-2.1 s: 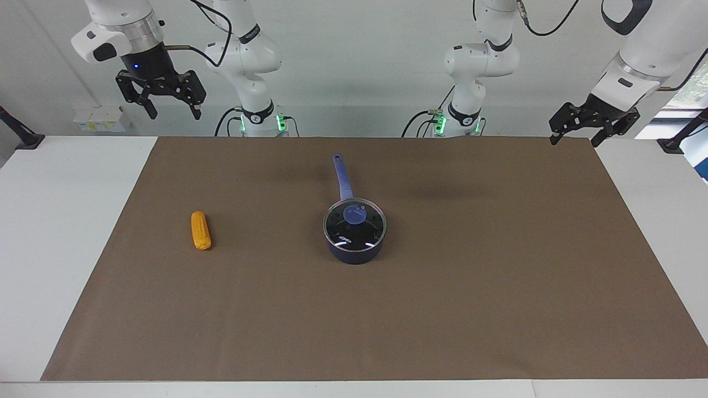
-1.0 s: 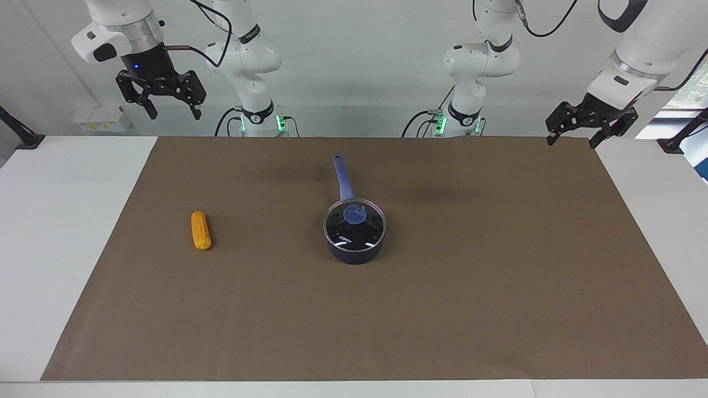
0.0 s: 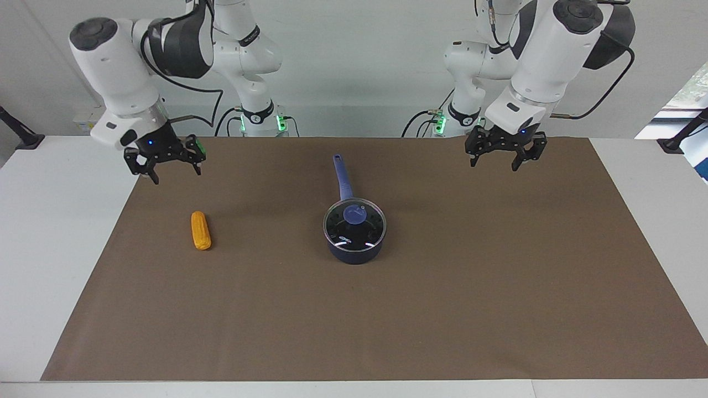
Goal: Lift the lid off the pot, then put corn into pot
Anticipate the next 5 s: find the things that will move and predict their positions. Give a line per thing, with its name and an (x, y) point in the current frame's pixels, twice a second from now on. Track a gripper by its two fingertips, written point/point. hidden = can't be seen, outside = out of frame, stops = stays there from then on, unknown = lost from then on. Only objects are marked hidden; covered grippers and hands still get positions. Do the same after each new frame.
yellow corn cob: (200, 230) (200, 230) (200, 230) (200, 230) (195, 236) (184, 234) (178, 227) (175, 204) (255, 199) (318, 209) (352, 222)
glass lid with blue knob: (355, 223) (355, 223) (355, 223) (355, 223) (355, 223) (355, 223) (358, 223) (368, 222) (422, 234) (475, 237) (513, 233)
robot's left gripper: (475, 165)/(513, 168) (432, 180)/(468, 182) (386, 200)/(419, 199) (352, 208)/(385, 207) (335, 222)/(367, 222) (339, 220)/(371, 218) (345, 220)/(364, 220) (357, 215)/(376, 214) (409, 228)/(428, 225) (466, 235)/(484, 232) (504, 233)/(521, 232)
robot's right gripper: (158, 183)/(197, 174) (173, 244)/(207, 230) (177, 247)/(207, 233) (180, 246)/(209, 232) (191, 243)/(202, 238) (180, 241)/(193, 235) (174, 233)/(187, 227) (170, 207)/(184, 202) (248, 201)/(262, 199) (316, 209)/(330, 209) (350, 227)/(363, 227)

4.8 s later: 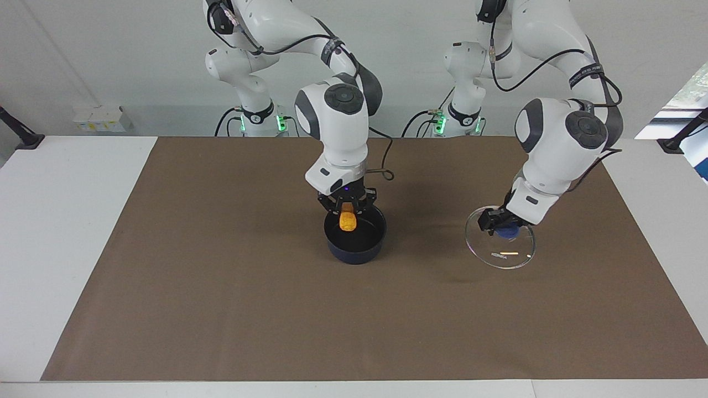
yellow corn cob: (347, 217) (356, 228) (356, 233) (355, 234) (355, 236) (352, 236) (348, 236) stops
glass lid with blue knob: (500, 237) (526, 229) stops
robot's left gripper: (490, 235)/(508, 232) (518, 225)/(535, 225) (514, 225)/(530, 226) (512, 223)/(540, 224) (520, 219)/(550, 221) (514, 210)/(546, 211) (528, 178)/(563, 180) (540, 148)/(577, 150) (547, 137)/(585, 138) stops
robot's right gripper: (341, 219)/(354, 219) (350, 231)/(363, 230) (350, 233)/(362, 233) (349, 235)/(361, 235) (351, 235)/(364, 235) (340, 235)/(370, 233) (302, 233)/(337, 233) (251, 194)/(289, 192) (195, 173)/(232, 170) (152, 165)/(188, 164) (129, 135)/(171, 133)

